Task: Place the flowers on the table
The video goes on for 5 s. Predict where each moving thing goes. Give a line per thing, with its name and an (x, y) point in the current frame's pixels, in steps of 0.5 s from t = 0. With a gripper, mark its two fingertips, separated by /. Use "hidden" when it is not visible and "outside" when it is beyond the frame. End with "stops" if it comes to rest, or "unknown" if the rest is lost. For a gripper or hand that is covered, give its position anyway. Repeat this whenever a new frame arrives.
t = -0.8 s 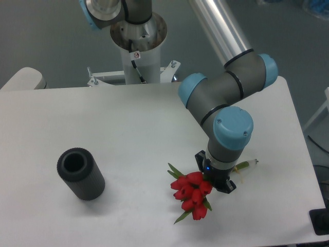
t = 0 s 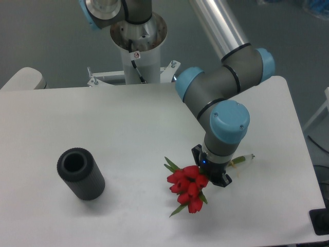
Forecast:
red tulip bouquet: (201, 182) (188, 158) (159, 135) (135, 119) (127, 126) (122, 130) stops
gripper: (207, 179)/(205, 176) (195, 158)/(193, 156) (160, 133)/(159, 131) (138, 118)/(137, 114) (123, 120)/(121, 106) (122, 125)/(117, 101) (137, 139)/(130, 114) (173, 155)/(164, 130) (200, 174)/(187, 149) (207, 189)/(194, 163) (209, 190)/(196, 165)

